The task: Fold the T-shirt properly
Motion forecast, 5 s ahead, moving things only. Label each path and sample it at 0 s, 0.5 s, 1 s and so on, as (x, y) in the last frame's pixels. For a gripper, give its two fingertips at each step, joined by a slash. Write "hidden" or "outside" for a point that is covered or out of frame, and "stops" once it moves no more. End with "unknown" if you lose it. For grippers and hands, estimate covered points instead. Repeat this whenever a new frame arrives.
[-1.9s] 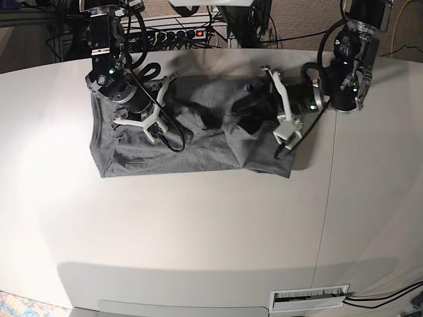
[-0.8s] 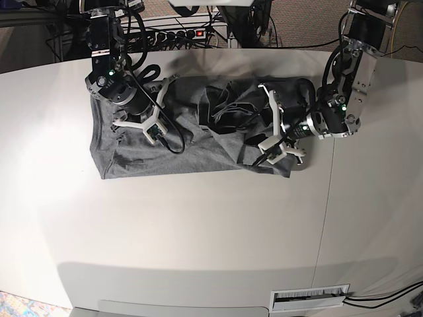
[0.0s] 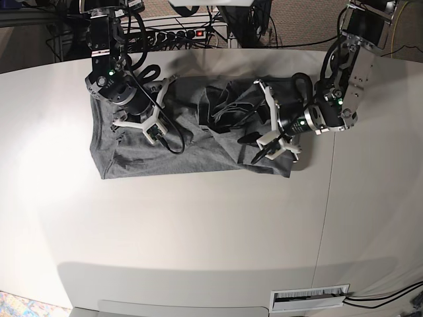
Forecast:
robot's left gripper: (239, 143)/(232, 131) (239, 138)/(233, 126) (240, 165)/(240, 163) (206, 176)/(205, 175) (241, 177)/(233, 163) (248, 150)/(248, 149) (256, 137)/(255, 137) (255, 135)/(254, 135) stops
robot's right gripper: (163, 116)/(162, 117) (163, 116)/(162, 117) (163, 117)/(162, 117) (163, 117)/(162, 117) (162, 117)/(162, 117) (147, 129)/(147, 129) (99, 128)/(87, 132) (74, 120)/(55, 127) (93, 131)/(72, 135) (105, 131)/(88, 128) (110, 130)/(96, 128)

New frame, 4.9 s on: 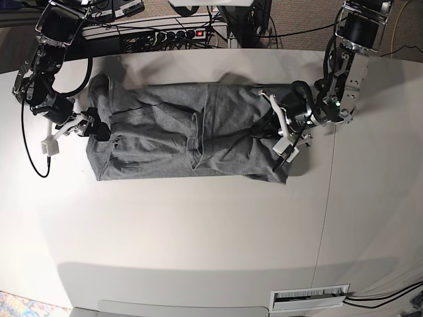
grey T-shirt: (194, 129) (195, 129) (196, 129) (196, 127) (205, 126) (226, 126) (235, 120) (242, 119) (248, 120) (254, 121) (256, 121)
robot's left gripper: (254, 134)/(254, 133) (255, 133)/(254, 133) (255, 133)/(254, 133) (252, 132)/(252, 131) (241, 127)/(240, 126) (237, 126)/(237, 126) (258, 146)/(258, 146) (282, 114)/(282, 114) (283, 121)/(283, 121) stops
robot's right gripper: (109, 130)/(94, 128) (126, 132)/(113, 129) (159, 125)/(144, 126) (133, 123)/(131, 123) (144, 152)/(143, 153) (236, 139)/(234, 141) (235, 137)/(233, 138) (241, 137)/(239, 139) (268, 121)/(266, 123) (285, 120)/(276, 134) (285, 121)/(276, 136)

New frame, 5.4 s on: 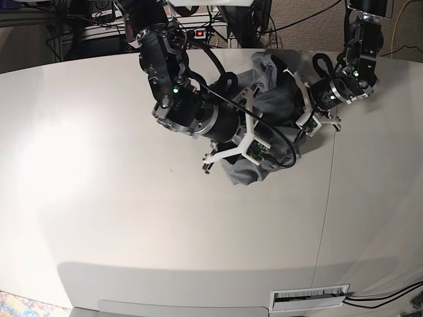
grey T-shirt: (256, 120) (256, 120) (256, 120) (257, 120) (271, 126) stops
robot's left gripper: (284, 122)/(284, 121) (285, 123)/(285, 123) (285, 123)/(284, 123) (287, 124)/(286, 124) (325, 163)/(316, 154) (294, 148)/(285, 136) (284, 143)/(275, 131) (256, 139)/(251, 127) (266, 140)/(262, 129) (258, 134)/(253, 122) (264, 145)/(260, 133)
robot's right gripper: (264, 132)/(255, 146) (234, 138)/(225, 152) (226, 154)/(223, 160) (245, 178)/(245, 178) (208, 191)/(208, 191) (191, 182)/(190, 182) stops

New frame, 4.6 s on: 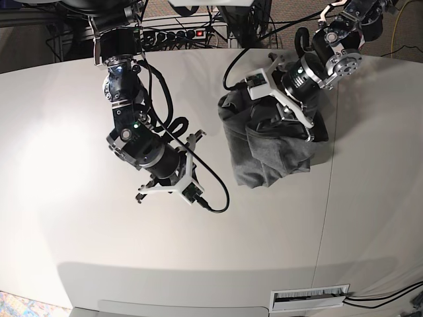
grey T-shirt: (272, 127) (272, 127) (274, 128) (277, 130) (284, 134) (295, 143) (299, 145) (300, 145) (302, 145) stops
robot's left gripper: (259, 133)/(254, 121) (265, 146)/(260, 134) (282, 166)/(281, 165) (314, 185)/(313, 183) (340, 184)/(339, 182) (356, 205)/(350, 195) (339, 213)/(331, 204) (359, 203)/(354, 194) (384, 220)/(378, 211) (329, 193)/(327, 191) (308, 143)/(299, 129)
robot's right gripper: (189, 180)/(188, 181) (189, 180)/(188, 181) (189, 180)/(188, 181) (189, 180)/(189, 180) (189, 180)/(188, 180) (201, 182)/(201, 182) (215, 184)/(215, 184) (213, 182)/(213, 182) (213, 182)/(212, 182) (205, 185)/(205, 185) (184, 193)/(183, 194)

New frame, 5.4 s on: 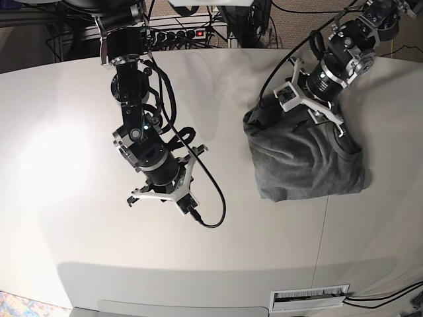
grey T-shirt: (304, 145) (304, 145) (304, 146) (304, 146) (304, 146) (305, 143) (304, 139) (304, 139) (305, 140) (307, 142) (311, 140)
robot's left gripper: (293, 134)/(283, 120) (297, 133)/(287, 120) (300, 124)/(290, 111) (298, 135)/(289, 123) (304, 136)/(303, 135) (309, 127)/(308, 126) (319, 98)/(311, 87) (332, 108)/(324, 98) (337, 101)/(334, 98) (360, 126)/(359, 125) (365, 118)/(364, 118)
robot's right gripper: (181, 194)/(180, 194) (181, 194)/(180, 194) (181, 194)/(180, 194) (181, 194)/(180, 194) (181, 194)/(180, 194) (181, 194)/(180, 194) (198, 191)/(197, 191) stops

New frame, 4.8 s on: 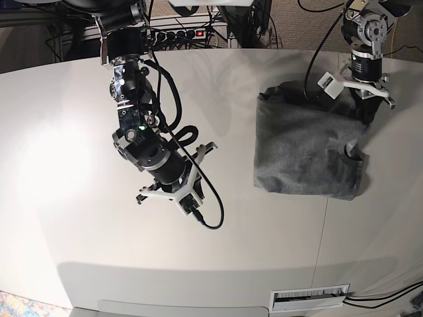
grey T-shirt: (310, 141) (313, 139) (316, 137) (318, 135) (321, 133) (330, 130) (350, 128) (365, 124) (366, 123) (361, 122) (338, 122)
robot's left gripper: (363, 125)/(363, 125) (365, 102)/(365, 102) (380, 118)/(378, 116) (312, 130)/(311, 129) (290, 101)/(289, 100) (304, 83)/(303, 82) (375, 71)/(375, 70) (399, 100)/(399, 99) (414, 120)/(414, 120) (414, 129)/(413, 128) (374, 149)/(374, 149)
robot's right gripper: (195, 191)/(195, 191) (195, 191)/(195, 191) (196, 192)/(196, 192) (197, 193)/(196, 193) (198, 195)/(198, 195) (194, 203)/(194, 203) (228, 179)/(227, 180) (248, 171)/(248, 171) (245, 173)/(244, 173) (245, 178)/(245, 179) (243, 177)/(243, 177)

